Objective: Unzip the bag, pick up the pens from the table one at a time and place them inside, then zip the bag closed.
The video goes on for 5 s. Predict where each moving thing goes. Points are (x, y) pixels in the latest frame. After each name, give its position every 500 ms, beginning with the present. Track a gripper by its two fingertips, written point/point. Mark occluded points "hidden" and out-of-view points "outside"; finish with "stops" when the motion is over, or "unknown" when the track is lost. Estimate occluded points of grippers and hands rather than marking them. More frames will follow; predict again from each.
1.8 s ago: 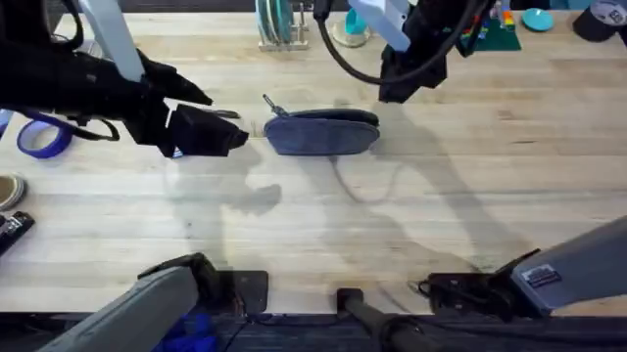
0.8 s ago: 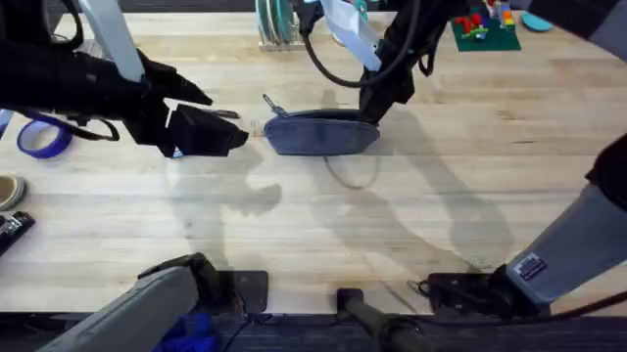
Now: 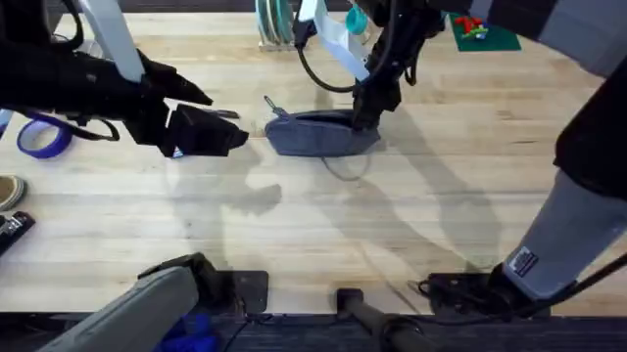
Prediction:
robot's right gripper: (353, 126)/(353, 126) (349, 132)/(349, 132) (348, 147)/(348, 116) (348, 148)/(348, 116) (348, 145)/(349, 112) (356, 119)/(360, 74) (369, 112)/(379, 60) (394, 95)/(420, 34) (417, 144)/(451, 89) (424, 154)/(462, 102) (423, 154)/(462, 102)

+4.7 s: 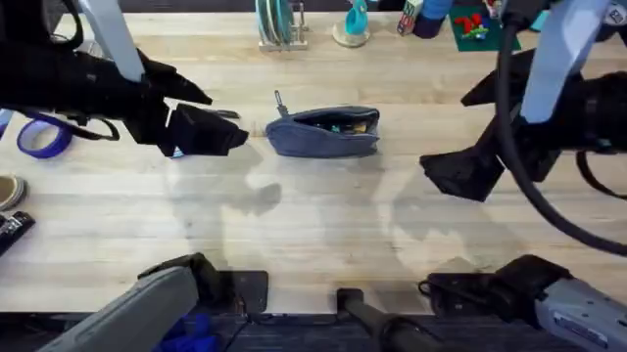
blue pen: (201, 149) (201, 149) (201, 149) (201, 149) (201, 149) (201, 149) (201, 149) (198, 145) (201, 147) (188, 115) (197, 88)
robot's left gripper: (212, 101)/(245, 129) (210, 95)/(243, 124) (186, 105)/(223, 137) (173, 109)/(203, 150) (188, 125)/(207, 158) (198, 140)/(210, 164) (198, 140)/(207, 154) (201, 144)/(201, 144) (204, 149)/(204, 149) (193, 119)/(193, 119) (189, 84)/(189, 84)

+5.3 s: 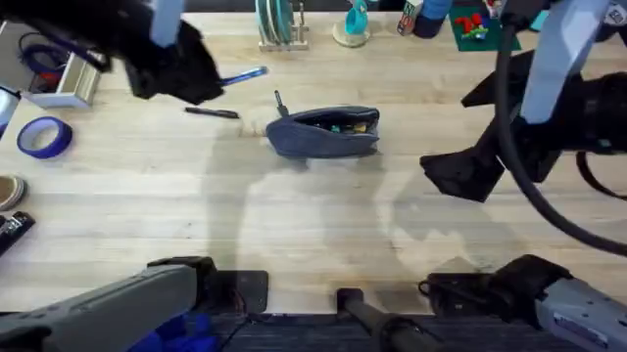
blue pen: (226, 81) (275, 83) (317, 89) (332, 104) (339, 110) (337, 119) stops
robot's left gripper: (223, 82)/(223, 82) (281, 83)/(281, 83) (313, 91)/(313, 91) (334, 103)/(334, 103) (341, 106)/(341, 106) (339, 118)/(339, 118) (336, 120)/(336, 120) (336, 120)/(336, 120) (333, 109)/(339, 131) (331, 101)/(342, 139) (331, 87)/(343, 127)

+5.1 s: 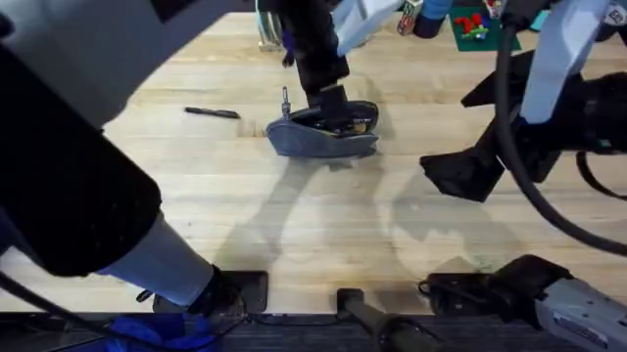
robot's left gripper: (330, 78)/(343, 120) (288, 64)/(305, 106) (220, 60)/(238, 97) (185, 52)/(205, 86) (192, 62)/(212, 95) (199, 94)/(216, 117) (202, 88)/(218, 112) (209, 102)/(223, 124) (213, 106)/(220, 118) (217, 111)/(217, 111) (216, 112)/(216, 112)

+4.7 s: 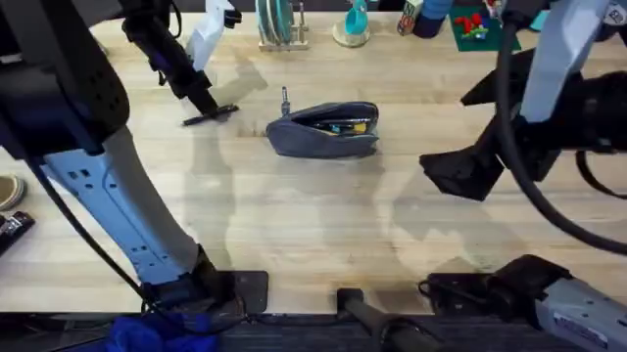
black pen: (210, 115) (207, 103) (204, 91) (223, 75) (256, 75) (307, 89) (339, 96) (344, 103) (342, 115) (340, 124) (338, 124)
robot's left gripper: (217, 111)/(217, 111) (213, 103)/(213, 103) (211, 87)/(211, 87) (231, 65)/(231, 65) (260, 69)/(260, 69) (317, 88)/(317, 88) (353, 92)/(353, 92) (355, 106)/(355, 106) (353, 117)/(353, 117) (352, 123)/(352, 123) (350, 123)/(352, 129)

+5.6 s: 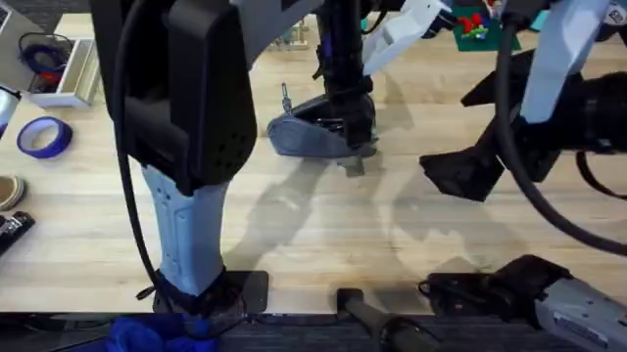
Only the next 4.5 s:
robot's left gripper: (344, 114)/(356, 145) (342, 116)/(354, 147) (333, 97)/(349, 131) (340, 43)/(363, 84) (316, 25)/(346, 63) (276, 41)/(310, 78) (227, 77)/(260, 105) (217, 88)/(243, 113) (195, 79)/(222, 106) (208, 70)/(225, 112)

